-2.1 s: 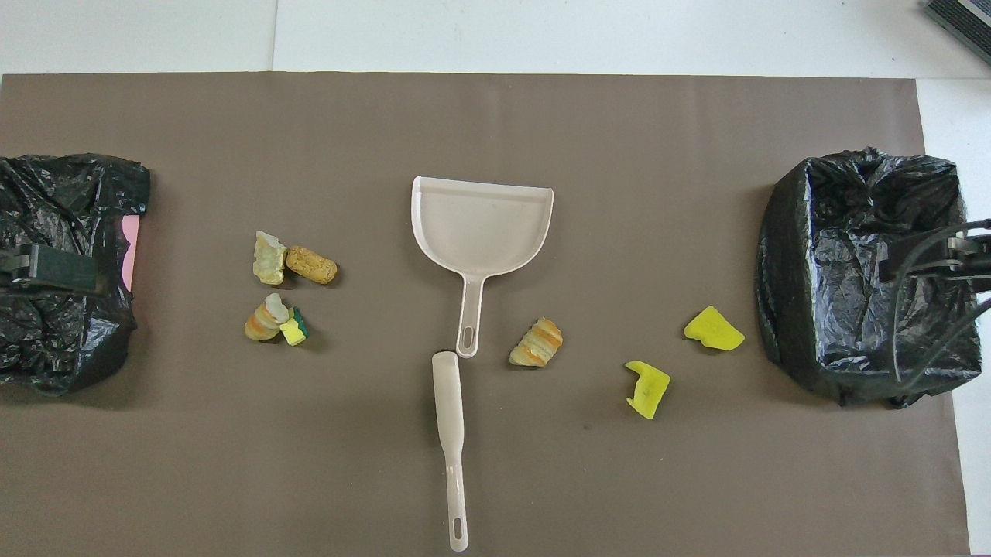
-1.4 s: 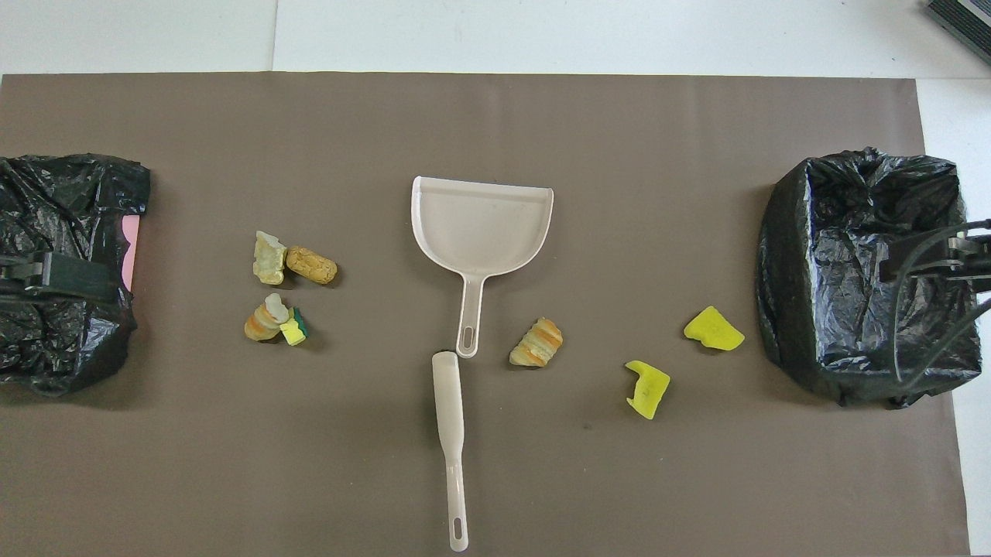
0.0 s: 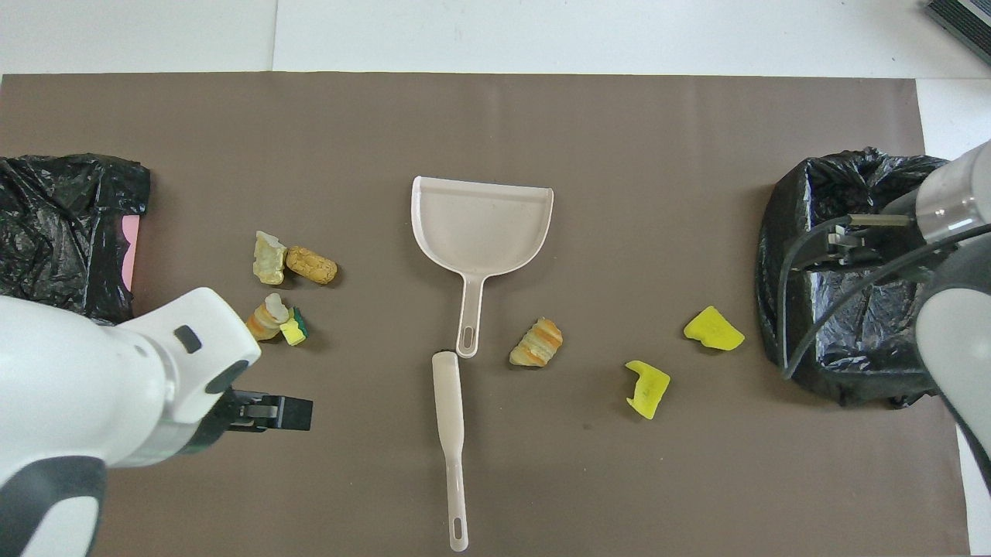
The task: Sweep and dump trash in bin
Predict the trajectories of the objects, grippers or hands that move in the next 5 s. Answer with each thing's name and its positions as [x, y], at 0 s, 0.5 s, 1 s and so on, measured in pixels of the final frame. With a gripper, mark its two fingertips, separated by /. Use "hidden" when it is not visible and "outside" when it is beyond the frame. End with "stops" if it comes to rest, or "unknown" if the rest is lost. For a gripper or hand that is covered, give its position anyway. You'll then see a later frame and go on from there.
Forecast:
beige dustpan: [480, 238] [480, 238] [480, 238] [480, 238] [480, 238] [479, 239] [484, 240] [501, 241] [507, 229] [506, 230] [495, 272]
beige hand brush: [452, 444] [452, 444] [452, 444] [452, 444] [452, 444] [454, 445] [456, 450] [452, 460] [371, 466] [305, 446] [231, 392]
robot's left gripper: [372, 428]/[295, 425] [448, 465]/[378, 461] [493, 491]/[432, 487] [484, 492]/[425, 489] [475, 493]/[432, 490] [463, 492]/[446, 491] [460, 496]/[444, 493] [435, 517]/[418, 512] [358, 528]/[339, 523] [282, 485]/[261, 486] [197, 409]/[177, 413]
robot's right gripper: [818, 264]/[739, 256] [710, 254]/[641, 241] [604, 252]/[543, 236] [514, 287]/[457, 272] [504, 302]/[455, 290] [507, 314]/[466, 304] [505, 314]/[474, 306] [513, 315]/[494, 316] [549, 294]/[530, 302] [577, 288]/[564, 304] [589, 299]/[583, 318]

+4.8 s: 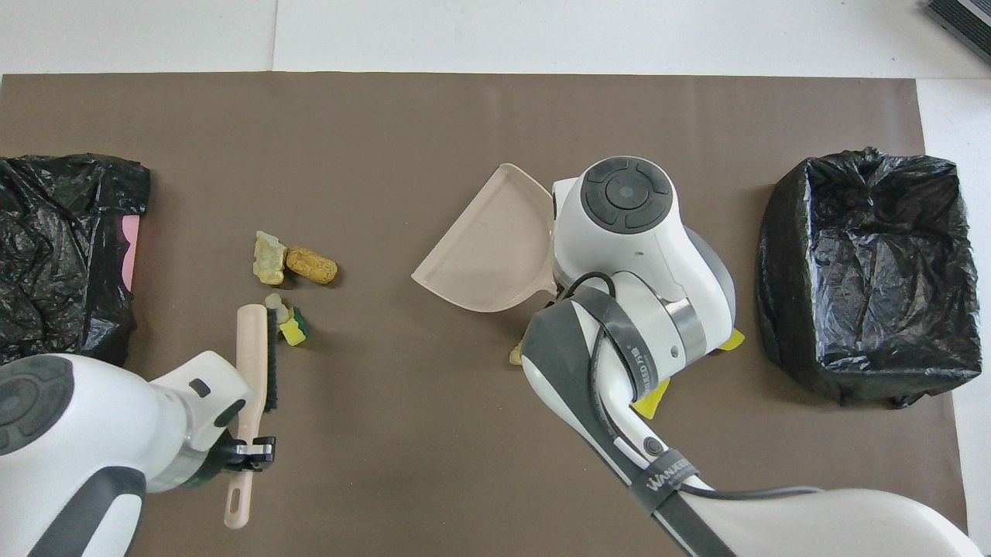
beige dustpan: [500, 251] [486, 315] [482, 319] [478, 319] [472, 320] [472, 320] [472, 320] [472, 320] [472, 320] [474, 320] [484, 302]
beige hand brush: [249, 408] [193, 357] [231, 347] [281, 343] [373, 370] [431, 389] [379, 348] [344, 302] [388, 314] [420, 333] [394, 325]
brown nugget: [311, 265] [311, 265] [321, 265] [338, 266] [412, 272] [434, 265] [435, 265] [437, 266] [452, 270] [474, 271] [493, 261]
pale bread chunk: [269, 257] [269, 257] [281, 258] [301, 260] [381, 278] [411, 293] [404, 291] [403, 291] [439, 303] [465, 309] [483, 293]
striped croissant piece: [265, 319] [265, 319] [284, 318] [312, 319] [402, 342] [453, 355] [454, 356] [455, 356] [455, 356] [459, 357] [467, 337]
small yellow-green sponge piece: [294, 326] [294, 326] [311, 328] [335, 332] [425, 352] [478, 361] [482, 362] [483, 364] [483, 364] [485, 364] [494, 344]
robot's left gripper: [216, 420]/[196, 424] [199, 401]/[179, 405] [234, 384]/[216, 387] [290, 385]/[272, 387] [383, 416]/[366, 416] [440, 437]/[423, 436] [390, 402]/[372, 402] [339, 345]/[323, 342] [383, 353]/[367, 350] [430, 385]/[414, 381] [388, 372]/[370, 370]
robot's right gripper: [585, 294]/[577, 312] [565, 322]/[562, 342] [563, 315]/[562, 335] [559, 309]/[559, 329] [553, 310]/[554, 330] [553, 310]/[554, 330] [553, 310]/[554, 330] [555, 312]/[556, 331] [556, 312]/[556, 332] [558, 312]/[558, 332] [574, 293]/[572, 313]

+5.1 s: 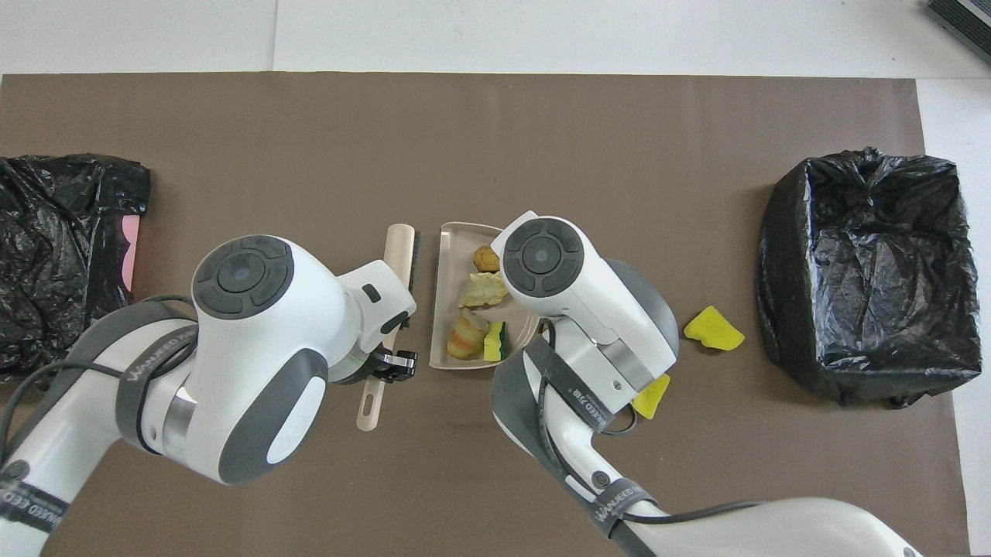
beige dustpan: [486, 299] [550, 276] [653, 252] [763, 245] [855, 262] [906, 269] [942, 272] [951, 275] [958, 281] [979, 288] [983, 284]
beige hand brush: [387, 322] [351, 384] [390, 397] [448, 440] [458, 435] [463, 434] [468, 434] stops
brown nugget: [495, 258] [556, 233] [659, 209] [765, 201] [851, 215] [886, 225] [893, 233] [862, 247] [830, 257] stops
pale bread chunk: [485, 289] [541, 264] [641, 243] [745, 235] [833, 251] [881, 260] [913, 265] [914, 272] [900, 273] [901, 266] [923, 265]
striped croissant piece: [468, 333] [520, 313] [621, 297] [722, 291] [812, 307] [866, 315] [907, 320] [922, 323] [904, 326] [883, 329] [884, 327]
small yellow-green sponge piece: [495, 340] [555, 322] [659, 306] [763, 305] [859, 320] [914, 324] [954, 324] [968, 324] [972, 329] [983, 333] [970, 320]
robot's left gripper: [379, 375]/[360, 374] [359, 435]/[338, 437] [401, 448]/[383, 449] [460, 486]/[442, 488] [475, 477]/[458, 479] [481, 479]/[464, 481] [485, 475]/[466, 478] [490, 473]/[458, 478] [456, 410]/[394, 426] [327, 375]/[259, 388] [225, 357]/[152, 365]
robot's right gripper: [578, 290]/[577, 310] [641, 269]/[639, 291] [753, 245]/[753, 268] [877, 244]/[877, 268] outside outside outside outside outside outside outside

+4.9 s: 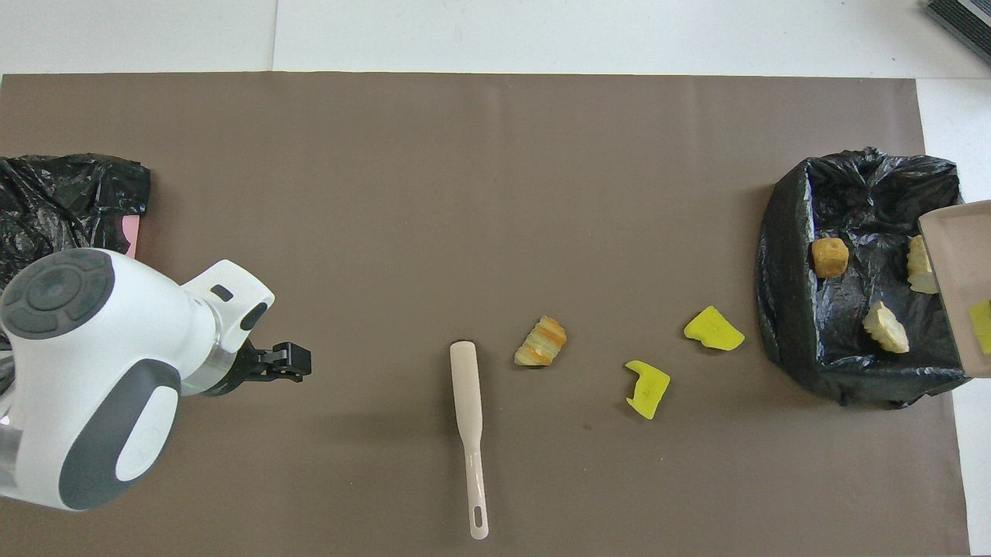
beige dustpan: [982, 286] [988, 273] [982, 273] [937, 272] [840, 255] [751, 235] [648, 214] [568, 196] [509, 203] [491, 210] [491, 210]
small yellow-green sponge piece: [983, 326] [903, 288] [852, 289] [852, 289] hidden hidden hidden [852, 289] stops
robot's left gripper: [242, 360]/[169, 369] [124, 329]/[46, 334] [81, 295]/outside [83, 288]/outside [92, 290]/outside [86, 287]/outside [89, 293]/outside [87, 293]/outside [88, 293]/outside [88, 292]/outside [96, 288]/outside
robot's right gripper: outside outside outside outside [959, 284]/[947, 307] [832, 303]/[812, 318] [693, 296]/[671, 302] [599, 270]/[578, 273] [520, 272]/[500, 273] [517, 268]/[467, 270] [531, 313]/[471, 316]

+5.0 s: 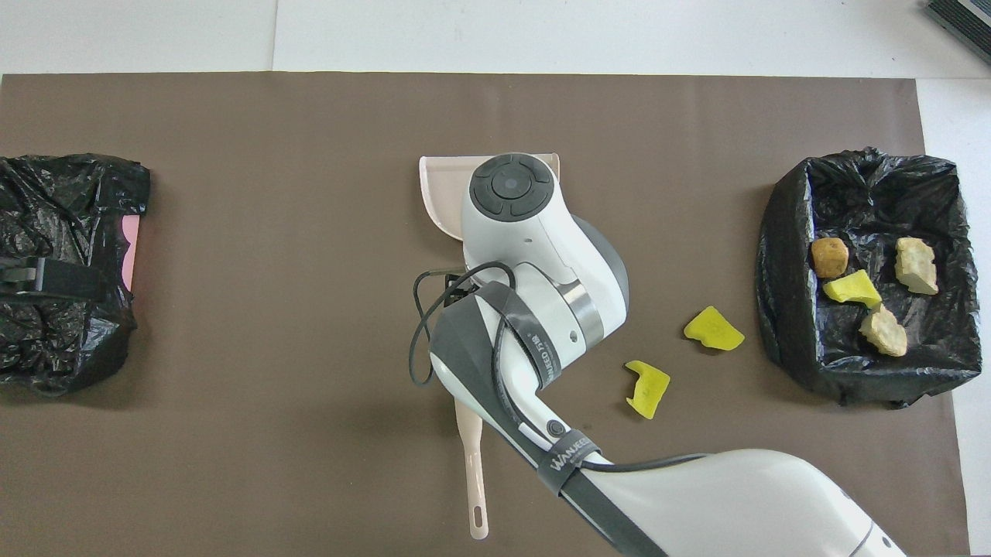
beige dustpan: [491, 210] [491, 210] [491, 210] [491, 210] [491, 210] [491, 210] [493, 211] [507, 212] [499, 207] [442, 213] [422, 279]
beige hand brush: [471, 435] [471, 435] [471, 435] [475, 435] [506, 429] [585, 419] [663, 405] [722, 414] [744, 418] [669, 418] [660, 421]
L-shaped yellow sponge piece: [647, 388] [647, 388] [647, 388] [647, 388] [647, 388] [647, 388] [647, 388] [647, 388] [647, 388] [627, 393] [626, 393]
wedge-shaped yellow sponge piece: [714, 330] [714, 330] [714, 330] [714, 330] [714, 330] [714, 330] hidden [714, 330] [729, 333] [629, 340] [618, 347]
robot's left gripper: [96, 289]/outside [168, 228]/[82, 236] [331, 226]/[257, 226] [465, 239]/[400, 236] [501, 257]/[442, 250] [523, 275]/[466, 266] [517, 276]/[474, 269] [505, 278]/[481, 274] [476, 265]/[457, 257] [376, 258]/[361, 241] [320, 305]/[316, 284]
robot's right gripper: [531, 311]/[472, 314] [514, 418]/[456, 420] [515, 481]/[457, 483] [501, 490]/[468, 492] [494, 487]/[477, 486] [591, 480]/[573, 477] [672, 455]/[653, 450] [727, 465]/[709, 459] [754, 476]/[735, 471] [684, 481]/[666, 480] [673, 477]/[654, 475]

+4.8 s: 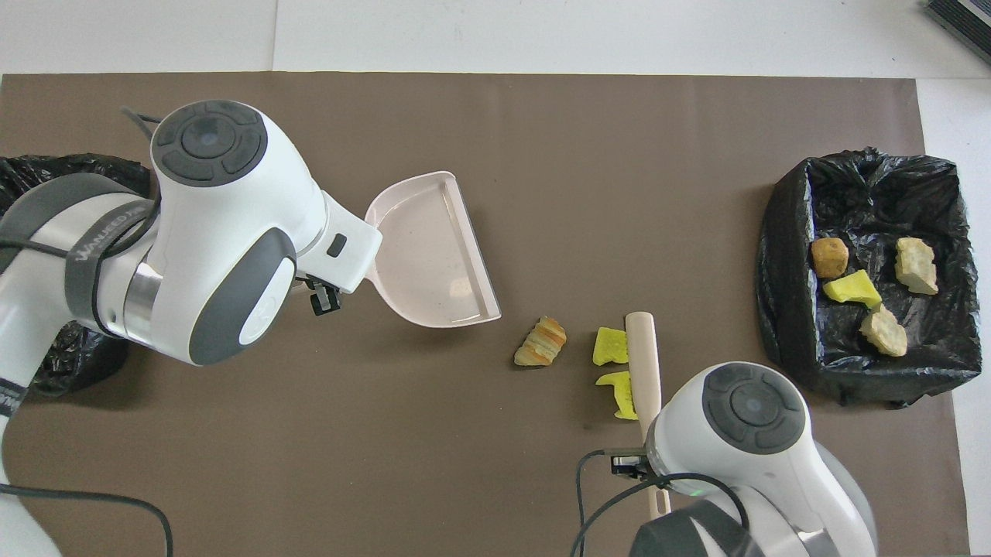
beige dustpan: [424, 255] [417, 323] [421, 343] [425, 355] stops
beige hand brush: [649, 412] [679, 439] [666, 438] [637, 429] [561, 407] [475, 392] [494, 397] [565, 398] [579, 407] [497, 412] [485, 415]
striped croissant piece: [540, 344] [540, 344] [540, 344] [537, 343] [493, 351] [435, 362] [438, 361] [438, 360] [438, 360] [435, 359] [418, 365]
L-shaped yellow sponge piece: [626, 393] [626, 393] [626, 393] [607, 385] [534, 376] [454, 391] stops
wedge-shaped yellow sponge piece: [618, 347] [618, 347] [618, 347] [601, 342] [524, 336] [474, 344] hidden [531, 357] [531, 357] [475, 341] [454, 336]
robot's left gripper: [328, 287]/[322, 265] [326, 344]/[323, 322] [335, 368]/[334, 347] stops
robot's right gripper: [667, 475]/[648, 474] [690, 507]/[671, 504] [682, 506]/[664, 501] [645, 486]/[627, 483] [581, 461]/[564, 459] [483, 446]/[467, 446] [501, 454]/[484, 453] [576, 459]/[558, 457] [596, 464]/[579, 462] [501, 467]/[485, 467] [498, 474]/[481, 473]

